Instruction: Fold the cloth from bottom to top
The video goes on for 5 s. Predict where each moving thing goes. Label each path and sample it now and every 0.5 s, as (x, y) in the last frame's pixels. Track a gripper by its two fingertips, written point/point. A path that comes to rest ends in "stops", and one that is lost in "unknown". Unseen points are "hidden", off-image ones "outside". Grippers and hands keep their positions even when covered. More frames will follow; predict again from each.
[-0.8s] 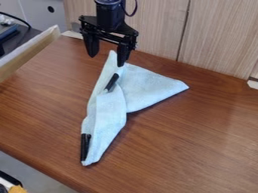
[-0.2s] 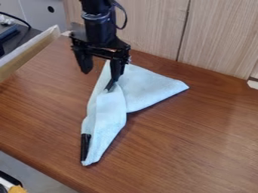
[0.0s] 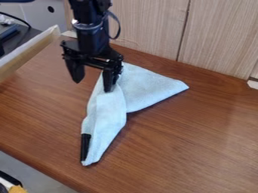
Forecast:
light blue cloth with black tape: (121, 99) (121, 99) (121, 100) (121, 99) (114, 100) (121, 91) (128, 86) (134, 82) (135, 81) (135, 81) (125, 80)
black robot gripper: (77, 83)/(107, 92) (69, 116)/(97, 129) (70, 134)/(95, 147) (77, 137)/(89, 144) (71, 140)/(77, 142) (84, 117)/(89, 119) (100, 99)/(106, 100) (117, 80)/(123, 81) (123, 79)/(129, 80) (121, 79)/(129, 81) (107, 77)/(129, 83)

